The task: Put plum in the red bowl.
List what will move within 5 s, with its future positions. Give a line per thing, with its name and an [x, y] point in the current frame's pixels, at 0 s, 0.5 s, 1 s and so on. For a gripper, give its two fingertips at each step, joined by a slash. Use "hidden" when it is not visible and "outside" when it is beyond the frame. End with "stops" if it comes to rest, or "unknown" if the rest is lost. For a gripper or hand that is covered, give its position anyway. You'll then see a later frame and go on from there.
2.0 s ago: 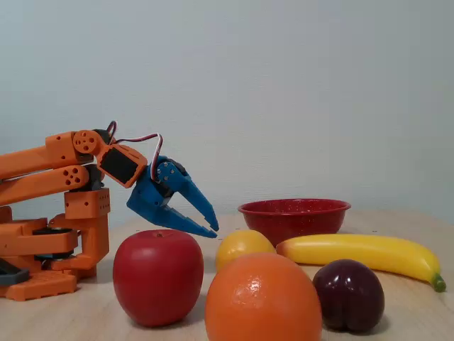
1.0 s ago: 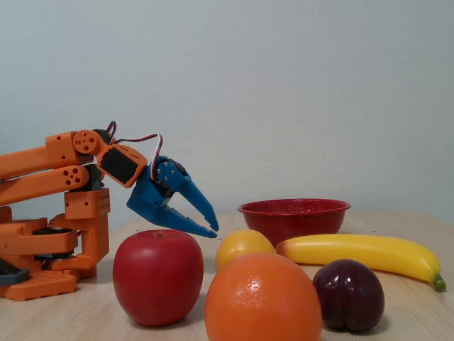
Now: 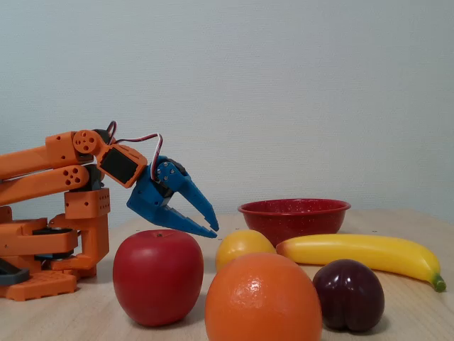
gripper: [208, 266]/[208, 266] [208, 266]/[208, 266] [203, 266]/[203, 266] [183, 246]/[183, 246] [179, 214]/[179, 214] [189, 195]/[189, 195] [229, 188]/[229, 188] [261, 201]/[261, 201] [265, 240]/[314, 231] [269, 258]/[357, 246] [273, 273]/[370, 260]

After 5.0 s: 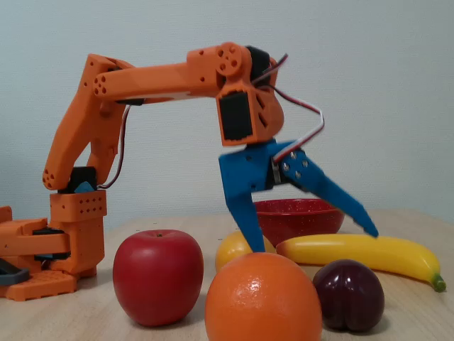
gripper: [273, 273]/[370, 260] [276, 285]/[374, 272] [282, 294]/[379, 280] [294, 296]/[389, 279] [299, 305]/[393, 287] [306, 305]/[401, 283] [311, 305]/[406, 281] [313, 308]/[397, 286] [313, 312]/[381, 294] [315, 312]/[379, 295] [312, 316]/[375, 299]

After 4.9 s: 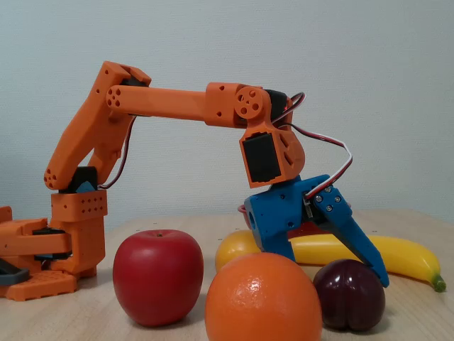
dark purple plum: [349, 296] [343, 294] [327, 251] [311, 207] [286, 166] [255, 123] [282, 113] [295, 116] [288, 127] [273, 159] [276, 198]
gripper: [312, 316]/[375, 299] [308, 314]/[370, 297] [297, 292]/[359, 275] [295, 234]/[357, 211] [260, 183]/[320, 154] [227, 152]/[283, 119] [265, 140]/[312, 104] [286, 142]/[319, 111] [281, 140]/[304, 114] [262, 172]/[284, 155] [262, 211]/[286, 198]

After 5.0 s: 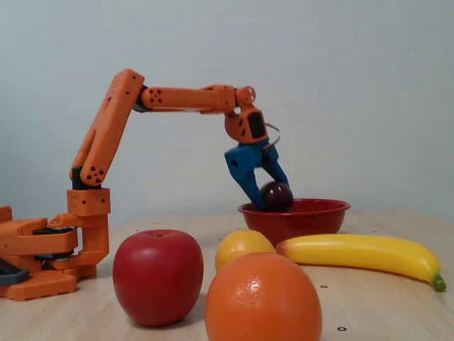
dark purple plum: [276, 198] [294, 206] [287, 218] [287, 217] [303, 218] stops
gripper: [262, 211]/[286, 198] [281, 221]/[304, 205] [280, 221]/[306, 203] [282, 220]/[302, 206] [296, 196]/[301, 192] [297, 172]/[297, 172] [278, 162]/[278, 162] [252, 154]/[252, 154] [221, 155]/[221, 155] [189, 178]/[189, 178] [181, 203]/[181, 203]

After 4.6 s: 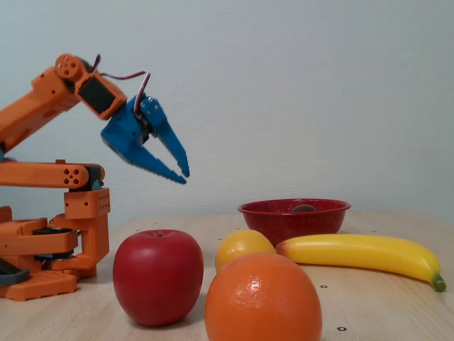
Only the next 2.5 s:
gripper: [187, 185]/[187, 185] [179, 207]/[179, 207] [185, 247]/[185, 247] [202, 271]/[202, 271] stops

